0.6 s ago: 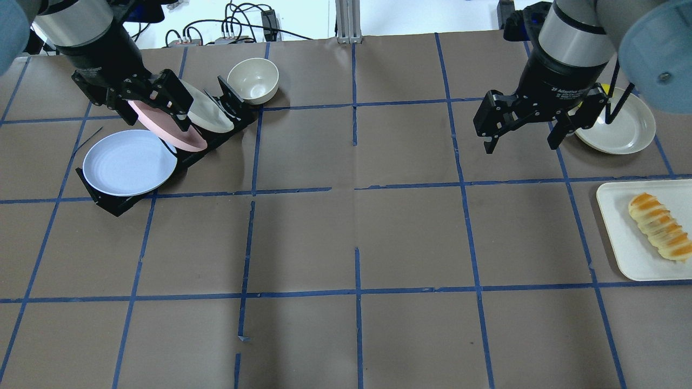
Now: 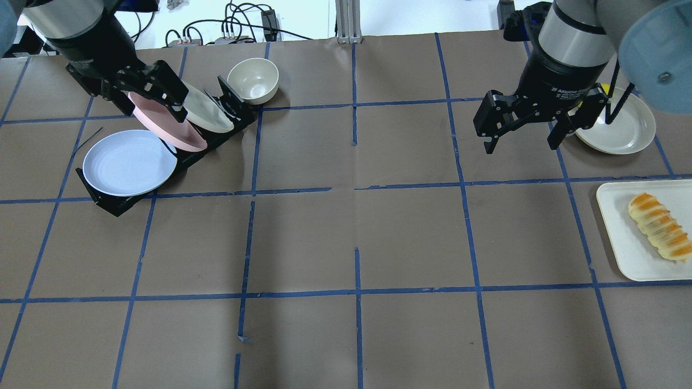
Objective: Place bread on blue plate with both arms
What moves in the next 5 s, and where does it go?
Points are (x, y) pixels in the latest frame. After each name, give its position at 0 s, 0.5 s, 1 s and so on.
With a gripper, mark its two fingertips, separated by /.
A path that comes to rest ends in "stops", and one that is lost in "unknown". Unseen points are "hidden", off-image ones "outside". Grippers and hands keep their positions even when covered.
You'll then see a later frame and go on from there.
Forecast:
blue plate: (130, 162) (130, 162) (130, 162) (130, 162) (130, 162) (130, 162) (118, 159) (103, 153) (132, 143) (179, 133) (277, 137)
golden bread roll: (661, 227) (661, 227) (661, 227) (661, 227) (661, 227) (661, 227) (662, 227) (657, 228) (660, 198) (659, 166) (610, 154)
robot's left gripper: (133, 112)/(181, 118) (64, 102)/(107, 113) (0, 119)/(32, 133) (65, 129)/(88, 140) (94, 145)/(114, 152) (99, 146)/(110, 149) (89, 139)/(90, 139) (69, 132)/(70, 132) (62, 119)/(64, 119) (126, 115)/(128, 115) (227, 127)/(229, 126)
robot's right gripper: (488, 150)/(547, 146) (520, 150)/(575, 142) (603, 177)/(650, 167) (631, 211)/(673, 202) (653, 224)/outside (649, 230)/(685, 224) (643, 233)/(677, 228) (647, 234)/(664, 232) (659, 220)/(667, 218) (658, 171)/(665, 169) (611, 160)/(618, 159)

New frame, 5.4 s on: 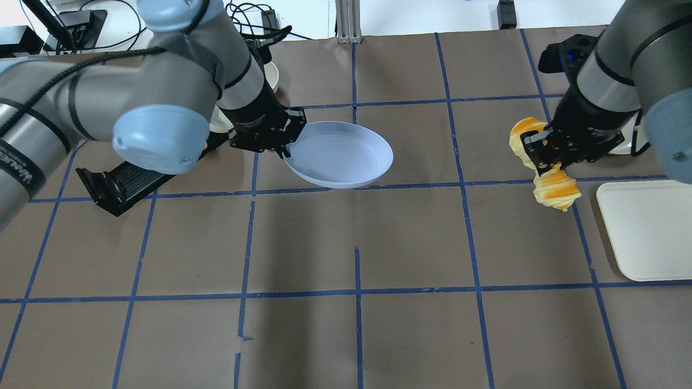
blue plate: (338, 155) (347, 187) (342, 211) stops
golden bread roll: (544, 164) (510, 173) (480, 177) (421, 179) (377, 189) (354, 199) (357, 205) stops
robot's left gripper: (284, 154)/(286, 153) (302, 184)/(305, 183) (277, 182)/(314, 172) (172, 129)/(217, 124) (98, 87)/(153, 82) (92, 87)/(147, 82) (95, 96)/(150, 91) stops
robot's right gripper: (541, 172)/(548, 171) (508, 180)/(515, 180) (480, 184)/(487, 184) (407, 186)/(413, 186) (359, 197)/(364, 197) (350, 205)/(355, 205) (337, 208)/(356, 208) (329, 188)/(370, 187) (380, 129)/(424, 125) (452, 121)/(502, 119) (488, 161)/(547, 161)

